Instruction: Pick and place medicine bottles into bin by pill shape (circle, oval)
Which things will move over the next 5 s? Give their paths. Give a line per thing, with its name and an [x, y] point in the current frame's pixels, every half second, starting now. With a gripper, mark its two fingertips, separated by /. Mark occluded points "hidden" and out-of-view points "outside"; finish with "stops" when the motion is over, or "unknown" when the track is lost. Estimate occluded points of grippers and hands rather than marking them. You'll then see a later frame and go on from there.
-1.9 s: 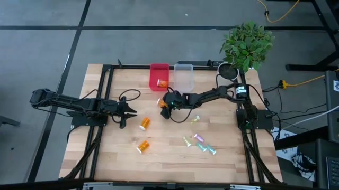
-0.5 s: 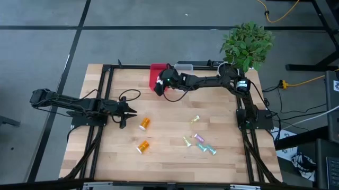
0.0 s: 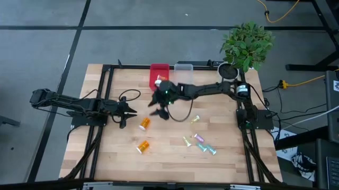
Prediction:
orange pill bottle: [145, 124] [145, 124] [145, 123] [145, 123] [145, 122] [145, 119] [154, 85] [160, 71] hidden hidden [162, 73]
robot's right gripper: [150, 116]/[148, 107] [145, 131]/[142, 122] [144, 129]/[142, 120] [147, 126]/[145, 118] [147, 126]/[146, 117] [146, 121]/[146, 116] [155, 89]/[158, 83] [160, 76]/[164, 71] [158, 74]/[163, 70] [150, 106]/[151, 100] [149, 138]/[146, 130]

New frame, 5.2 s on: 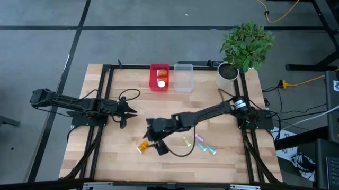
orange pill bottle: [142, 147] [142, 147] hidden hidden hidden hidden [158, 72] [158, 73] stops
robot's right gripper: [147, 147]/[144, 139] [143, 152]/[139, 144] [144, 147]/[142, 140] [143, 143]/[142, 137] [151, 114]/[152, 109] [156, 81]/[157, 75] [156, 74]/[159, 68] [160, 77]/[163, 71] [181, 100]/[182, 94] [200, 112]/[201, 106] [200, 127]/[202, 122]

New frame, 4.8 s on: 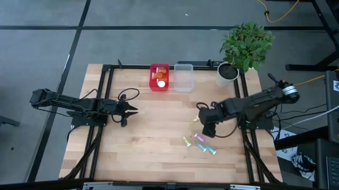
robot's right gripper: [205, 125]/[207, 120] [197, 128]/[198, 123] [192, 130]/[192, 124] [194, 123]/[194, 115] [194, 123]/[194, 115] [195, 125]/[195, 117] [190, 118]/[191, 115] [185, 88]/[187, 85] [182, 82]/[186, 77] [178, 89]/[182, 82] [195, 127]/[196, 120]

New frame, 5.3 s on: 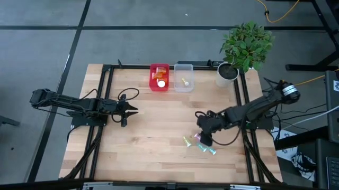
small purple bottle: [199, 138] [199, 138] hidden hidden [187, 92] hidden hidden hidden [182, 83] stops
robot's right gripper: [199, 135]/[201, 127] [199, 140]/[202, 133] [199, 139]/[202, 132] [197, 132]/[198, 129] [188, 102]/[189, 99] [193, 80]/[195, 78] [182, 80]/[185, 77] [181, 83]/[185, 78] [188, 113]/[191, 107] [202, 143]/[203, 136] [201, 143]/[202, 136]

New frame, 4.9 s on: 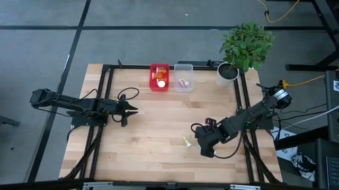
robot's left gripper: [138, 109]/[138, 112] [138, 109]/[138, 112] [134, 98]/[135, 100] [133, 96]/[134, 98] [133, 96]/[134, 98] [133, 96]/[134, 98] [133, 96]/[134, 98] [133, 96]/[134, 98] [133, 96]/[134, 98] [133, 95]/[134, 98] [140, 99]/[140, 102]
robot's right gripper: [201, 143]/[202, 136] [207, 147]/[209, 140] [210, 153]/[212, 148] [210, 153]/[212, 148] [209, 148]/[212, 143] [210, 147]/[212, 145] [204, 136]/[205, 133] [195, 127]/[196, 123] [179, 93]/[181, 90] [181, 79]/[184, 76] [180, 76]/[182, 73]

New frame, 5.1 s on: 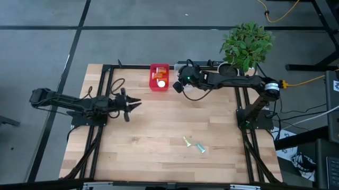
robot's left gripper: [141, 100]/[142, 103] [144, 109]/[144, 112] [144, 108]/[144, 110] [141, 108]/[141, 111] [138, 109]/[138, 112] stops
robot's right gripper: [178, 76]/[181, 73] [180, 75]/[182, 73] [181, 71]/[185, 68] [183, 74]/[188, 69] [193, 103]/[197, 97] [202, 130]/[206, 124] [203, 144]/[207, 138] [198, 147]/[202, 142] [199, 148]/[203, 143] [195, 130]/[197, 128] [183, 87]/[186, 85]

